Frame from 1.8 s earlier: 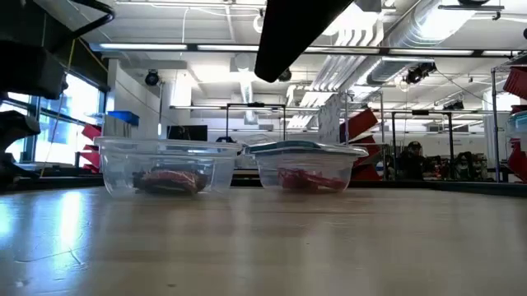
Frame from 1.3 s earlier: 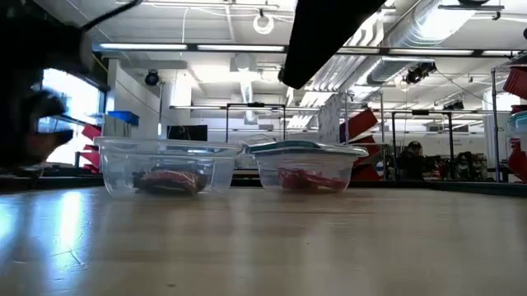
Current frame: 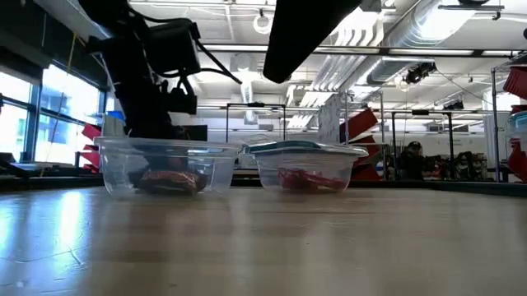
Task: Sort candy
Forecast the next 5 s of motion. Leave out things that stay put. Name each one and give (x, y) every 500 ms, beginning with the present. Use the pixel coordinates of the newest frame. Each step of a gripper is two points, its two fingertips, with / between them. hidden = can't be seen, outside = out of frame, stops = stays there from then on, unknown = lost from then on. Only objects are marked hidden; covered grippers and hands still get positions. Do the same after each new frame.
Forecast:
dark-wrapped candy bar: hidden hidden hidden hidden hidden hidden hidden (106, 113) (179, 129) (194, 164) (184, 178)
left gripper: (167, 174)/(156, 175) (121, 128)/(114, 130) (58, 93)/(52, 95) outside outside outside outside (132, 110)/(122, 113) (198, 119)/(190, 122) (201, 132)/(195, 134) (173, 121)/(168, 122)
right gripper: (264, 76)/(279, 83) (263, 76)/(278, 84) (260, 78)/(275, 86) (251, 85)/(267, 91) (250, 85)/(266, 91) (247, 83)/(262, 89) (236, 77)/(251, 83) (226, 71)/(240, 77) (218, 66)/(233, 74) (226, 76)/(238, 82) (251, 87)/(259, 90)

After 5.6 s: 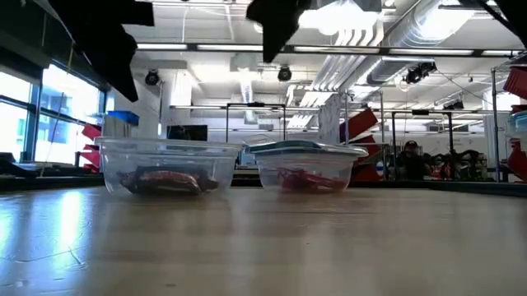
teal-rimmed clear lid: (303, 149) (303, 149) (303, 149) (303, 149) (303, 149) (304, 148) (288, 141) (235, 125) (171, 119) (163, 124) (162, 128)
lidded container of red candy: (305, 170) (305, 170) (305, 170) (305, 170) (305, 170) (305, 170) (303, 170) (296, 170) (287, 169) stops
left gripper: (137, 100)/(133, 102) (146, 92)/(141, 94) (143, 98)/(137, 101) (122, 112)/(117, 115) (106, 116)/(101, 118) (94, 136)/(89, 139) (82, 160)/(75, 162) (89, 176)/(80, 177) (102, 176)/(94, 177) (98, 175)/(91, 175) (88, 166)/(82, 167)
right gripper: (263, 61)/(270, 62) (284, 87)/(298, 89) (278, 113)/(292, 116) (252, 113)/(269, 114) (254, 127)/(284, 130) (256, 142)/(276, 145) (247, 137)/(261, 139) (206, 103)/(216, 108) (156, 95)/(163, 106) (153, 105)/(159, 114) (152, 111)/(158, 119)

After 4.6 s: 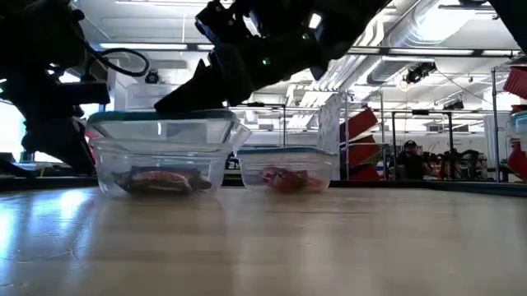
clear plastic container: (161, 167) (159, 167) (158, 166) (156, 166) (156, 166) (156, 166) (149, 166) (154, 165) (169, 165) (172, 166) (181, 165)
teal-rimmed clear lid: (163, 125) (161, 129) (159, 133) (157, 136) (157, 136) (157, 136) (149, 136) (156, 126) (179, 120) (184, 129) (180, 125)
dark-wrapped candy bar: (152, 178) (152, 178) (152, 178) (152, 178) (152, 178) (152, 178) (147, 178) (151, 178) (161, 178) (165, 178) (173, 179)
dark-wrapped candy bar: (179, 178) (177, 178) (176, 178) (175, 178) (175, 178) (175, 178) (170, 178) (173, 178) (185, 178) (190, 178) (197, 178)
left gripper: (97, 174)/(91, 175) (86, 164)/(79, 165) (75, 153)/(68, 155) (64, 142)/(57, 145) (115, 85)/(109, 90) (113, 122)/(108, 125) (99, 145)/(93, 147) (93, 154)/(87, 155) (95, 144)/(90, 146) (100, 135)/(86, 142) (107, 123)/(76, 135)
right gripper: (154, 106)/(160, 114) (152, 113)/(157, 120) (150, 119)/(154, 126) (147, 126)/(152, 132) (133, 83)/(138, 90) (230, 134)/(234, 136) (219, 147)/(225, 149) (227, 155)/(234, 157) (254, 138)/(260, 141) (262, 126)/(268, 129) (263, 147)/(269, 149)

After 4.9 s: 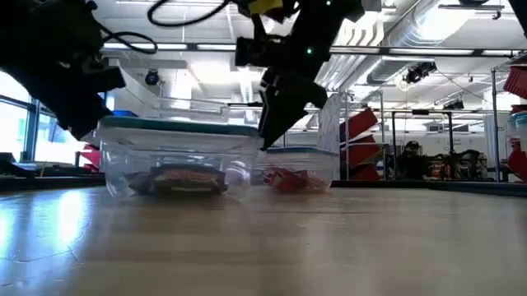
clear plastic container: (179, 165) (185, 164) (185, 164) (204, 165) (215, 166) (214, 166) (212, 166) (207, 166) (188, 165) (198, 164) (202, 164)
teal-rimmed clear lid: (179, 127) (180, 116) (178, 115) (203, 118) (218, 121) (216, 120) (214, 120) (208, 120) (185, 121) (195, 116) (202, 121)
dark-wrapped candy bar: (171, 178) (179, 179) (180, 179) (189, 182) (199, 184) (207, 184) (212, 184) (205, 184) (177, 185) (191, 185) (207, 186)
dark-wrapped candy bar: (194, 178) (206, 178) (206, 178) (180, 180) (163, 182) (164, 182) (165, 183) (159, 183) (136, 183) (145, 183) (152, 183)
left gripper: (110, 123)/(78, 139) (92, 122)/(69, 122) (92, 122)/(63, 121) (100, 137)/(84, 139) (110, 130)/(104, 135) (121, 102)/(115, 107) (133, 88)/(127, 93) (139, 125)/(132, 127) (115, 135)/(103, 136) (132, 125)/(122, 128) (111, 136)/(95, 138)
right gripper: (258, 149)/(264, 150) (282, 141)/(289, 144) (299, 139)/(312, 145) (332, 147)/(342, 151) (357, 136)/(366, 138) (347, 103)/(356, 105) (340, 87)/(348, 91) (333, 134)/(342, 141) (309, 128)/(317, 133) (335, 105)/(343, 109) (329, 161)/(339, 164)

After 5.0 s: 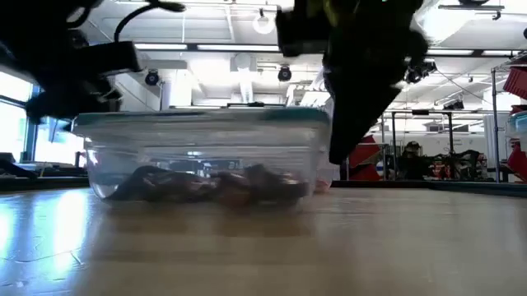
clear plastic container: (202, 164) (214, 164) (214, 164) (214, 164) (214, 164) (215, 164) (217, 164) (229, 164) (244, 164) (251, 164) (238, 164)
teal-rimmed clear lid: (202, 121) (212, 123) (212, 123) (212, 123) (212, 123) (212, 123) (214, 123) (227, 124) (243, 124) (251, 125) (238, 122)
dark-wrapped candy bar: (207, 186) (222, 184) (222, 184) (222, 184) (222, 184) (223, 184) (225, 184) (235, 184) (247, 184) (253, 184) (242, 185)
dark-wrapped candy bar: (152, 183) (164, 186) (164, 186) (164, 186) (164, 186) (165, 186) (167, 186) (178, 186) (192, 186) (199, 187) (188, 187)
left gripper: (111, 136)/(95, 138) (93, 160)/(85, 164) (94, 124)/(87, 127) (98, 127)/(91, 130) (100, 148)/(93, 151) (103, 160)/(95, 163) (106, 157)/(99, 160) (116, 149)/(110, 153) (128, 140)/(122, 145) (138, 141)/(132, 146) (135, 165)/(126, 168)
right gripper: (329, 161)/(339, 164) (332, 153)/(342, 156) (256, 81)/(269, 84) (181, 90)/(186, 98) (161, 102)/(167, 110) (150, 110)/(155, 118) (151, 111)/(157, 118) (213, 114)/(220, 120) (291, 117)/(298, 121) (351, 129)/(359, 133) (346, 159)/(355, 163)

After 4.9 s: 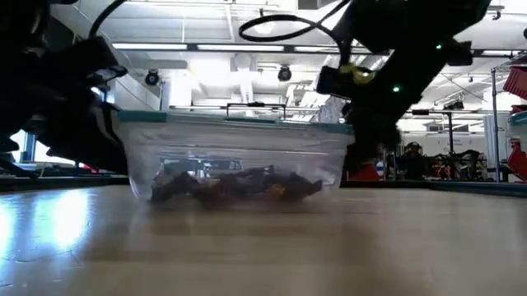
clear plastic container: (235, 164) (253, 162) (257, 162) (234, 161) (206, 160) (190, 148) (171, 141) (142, 157) (135, 160) (129, 161) (123, 161)
teal-rimmed clear lid: (235, 124) (253, 116) (257, 114) (234, 110) (206, 105) (185, 92) (164, 85) (141, 100) (135, 103) (129, 102) (123, 101)
dark-wrapped candy bar: (236, 185) (262, 187) (268, 187) (238, 188) (202, 188) (196, 179) (185, 174) (154, 187) (147, 189) (136, 190) (126, 191)
dark-wrapped candy bar: (184, 187) (205, 189) (209, 189) (215, 189) (222, 188) (219, 175) (201, 167) (126, 185) (112, 189) (123, 190) (134, 190)
left gripper: (138, 173)/(130, 175) (119, 134)/(112, 141) (157, 110)/(149, 115) (153, 117)/(143, 121) (136, 132)/(124, 134) (112, 128)/(101, 131) (98, 122)/(88, 125) (126, 108)/(114, 111) (94, 109)/(83, 112) (85, 125)/(74, 128) (76, 141)/(64, 143)
right gripper: (344, 169)/(354, 173) (352, 123)/(360, 127) (382, 93)/(393, 96) (364, 117)/(374, 120) (332, 153)/(340, 157) (324, 146)/(332, 150) (315, 139)/(324, 143) (307, 133)/(318, 138) (307, 136)/(318, 143) (290, 149)/(302, 155) (273, 162)/(287, 168)

